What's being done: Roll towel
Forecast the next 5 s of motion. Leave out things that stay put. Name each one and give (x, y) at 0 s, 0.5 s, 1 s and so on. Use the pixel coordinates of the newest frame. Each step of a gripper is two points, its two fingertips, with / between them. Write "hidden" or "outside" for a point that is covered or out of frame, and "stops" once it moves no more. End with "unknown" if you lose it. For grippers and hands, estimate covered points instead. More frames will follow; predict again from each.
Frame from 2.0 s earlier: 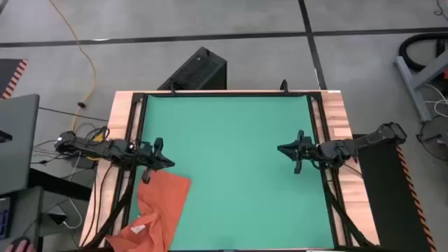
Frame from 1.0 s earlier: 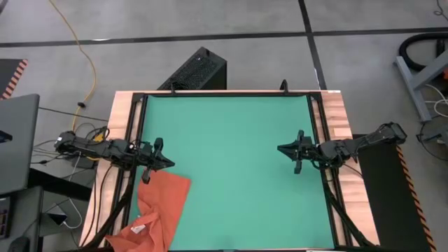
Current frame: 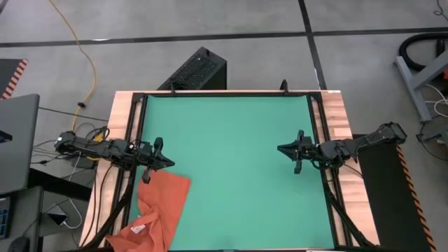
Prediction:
robot's left gripper: (174, 164)/(174, 164) (174, 161)/(174, 161) (174, 158)/(174, 158) (171, 150)/(171, 150) (173, 164)/(173, 167) (164, 204)/(164, 209) (146, 221)/(146, 226) (145, 225)/(146, 230) (139, 220)/(140, 225) stops

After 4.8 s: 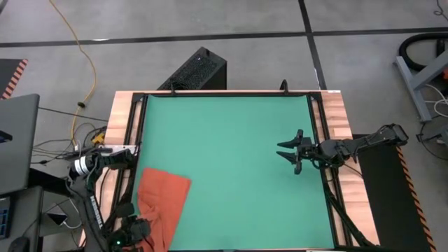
orange towel: (155, 216) (155, 216) (155, 216) (155, 215) (156, 213) (177, 201) (195, 192) (208, 185) (210, 185) (211, 193) (206, 195)
robot's left gripper: (140, 216)/(142, 221) (139, 215)/(141, 220) (136, 217)/(138, 222) (137, 212)/(137, 213) (162, 200)/(162, 200) (203, 166)/(203, 166) (212, 180)/(212, 180) (183, 206)/(183, 206) (175, 212)/(175, 212) (182, 178)/(182, 178) (180, 155)/(180, 155)
robot's right gripper: (276, 153)/(277, 145) (276, 153)/(277, 145) (276, 153)/(277, 145) (276, 153)/(277, 145) (278, 150)/(278, 142) (275, 152)/(274, 142) (257, 161)/(257, 152) (228, 178)/(227, 168) (206, 172)/(204, 165) (218, 180)/(218, 174) (201, 171)/(201, 165)

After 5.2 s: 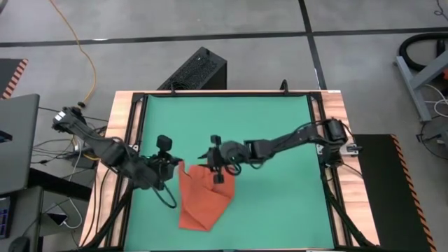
orange towel: (204, 195) (204, 195) (204, 195) (206, 183) (219, 123) (236, 127) (231, 148) (229, 151) stops
robot's left gripper: (183, 160)/(183, 160) (179, 168)/(179, 168) (180, 167)/(180, 167) (180, 162)/(180, 162) (177, 116)/(177, 116) (186, 123)/(186, 123) (186, 171)/(186, 171) (186, 182)/(186, 182) stops
robot's right gripper: (199, 167)/(199, 160) (201, 183)/(197, 173) (200, 191)/(196, 181) (199, 182)/(199, 181) (232, 106)/(232, 106) (242, 122)/(242, 122) (242, 175)/(242, 171) (225, 145)/(224, 140) (229, 148)/(227, 143) (232, 141)/(230, 137) (232, 143)/(229, 139)

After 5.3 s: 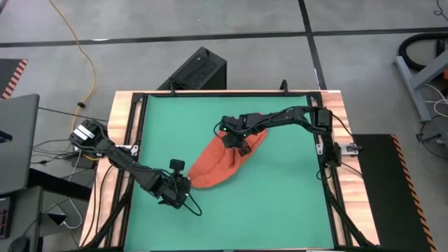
orange towel: (228, 152) (228, 148) (232, 122) (229, 98) (221, 101) (221, 137) (222, 169) (223, 174) stops
robot's left gripper: (187, 181)/(187, 181) (188, 176)/(188, 176) (189, 135)/(189, 135) (170, 62)/(170, 62) (170, 92)/(170, 92) (172, 161)/(172, 161) (169, 181)/(169, 181) (174, 156)/(174, 156) (175, 172)/(175, 172) (174, 186)/(174, 186) (176, 179)/(176, 179)
robot's right gripper: (233, 142)/(231, 139) (226, 126)/(226, 126) (250, 82)/(250, 82) (262, 53)/(262, 53) (263, 89)/(263, 89) (261, 169)/(261, 169) (265, 190)/(265, 189) (264, 157)/(264, 157) (264, 166)/(264, 166) (265, 182)/(265, 182) (265, 182)/(265, 182)

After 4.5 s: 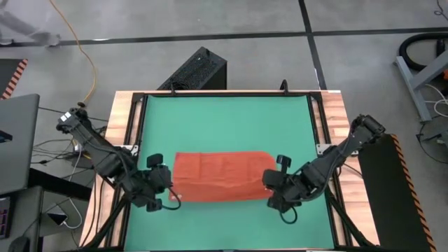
robot's left gripper: (174, 186)/(174, 186) (176, 179)/(176, 179) (176, 174)/(176, 174) (176, 172)/(176, 172) (178, 166)/(178, 166) (179, 168)/(179, 168) (180, 171)/(180, 171) (181, 161)/(182, 163) (187, 178)/(187, 182) (188, 189)/(188, 193) (185, 185)/(186, 187)
robot's right gripper: (265, 182)/(265, 182) (265, 182)/(265, 182) (265, 170)/(265, 170) (262, 168)/(262, 168) (263, 165)/(263, 165) (261, 166)/(261, 165) (260, 167)/(261, 164) (258, 165)/(261, 160) (256, 190)/(256, 184) (258, 197)/(259, 191) (259, 192)/(261, 188)

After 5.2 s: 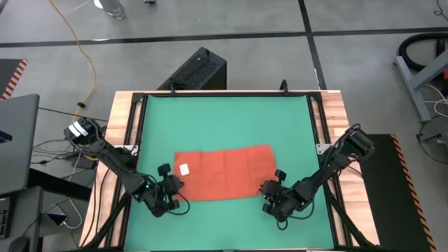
orange towel: (225, 174) (227, 171) (227, 171) (228, 169) (229, 167) (230, 166) (230, 166) (231, 169) (228, 174) (221, 173) (221, 172)
robot's left gripper: (186, 184)/(186, 184) (191, 179)/(191, 179) (208, 177)/(208, 177) (209, 170)/(209, 170) (202, 174)/(202, 174) (195, 181)/(195, 181) (193, 182)/(193, 182) (190, 167)/(190, 167) (193, 140)/(193, 140) (206, 160)/(206, 160) (204, 175)/(204, 175)
robot's right gripper: (262, 189)/(263, 185) (265, 182)/(266, 178) (248, 188)/(250, 184) (248, 188)/(249, 184) (252, 178)/(254, 174) (259, 170)/(262, 166) (272, 161)/(275, 158) (271, 181)/(274, 178) (252, 206)/(253, 201) (259, 168)/(261, 164) (259, 183)/(261, 179)

